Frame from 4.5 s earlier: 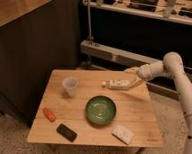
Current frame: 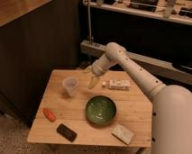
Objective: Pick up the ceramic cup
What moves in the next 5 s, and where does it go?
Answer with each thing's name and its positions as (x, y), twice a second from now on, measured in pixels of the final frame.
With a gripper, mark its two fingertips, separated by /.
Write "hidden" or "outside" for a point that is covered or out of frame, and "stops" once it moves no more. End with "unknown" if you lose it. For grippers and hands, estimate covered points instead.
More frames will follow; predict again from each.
robot's right gripper: (88, 87)/(83, 72) (86, 88)/(80, 74) (84, 90)/(79, 76) (83, 91)/(78, 76) (81, 90)/(73, 76) (79, 92)/(69, 79) (79, 93)/(68, 80) (76, 93)/(69, 85) (73, 89)/(70, 86) stops

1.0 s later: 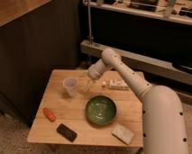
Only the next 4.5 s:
robot's right gripper: (84, 90)/(79, 76) (83, 91)/(78, 76) (81, 90)/(73, 76) (79, 92)/(69, 79) (79, 93)/(68, 80) (76, 93)/(69, 85) (73, 89)/(70, 86) (72, 88)/(70, 86) stops

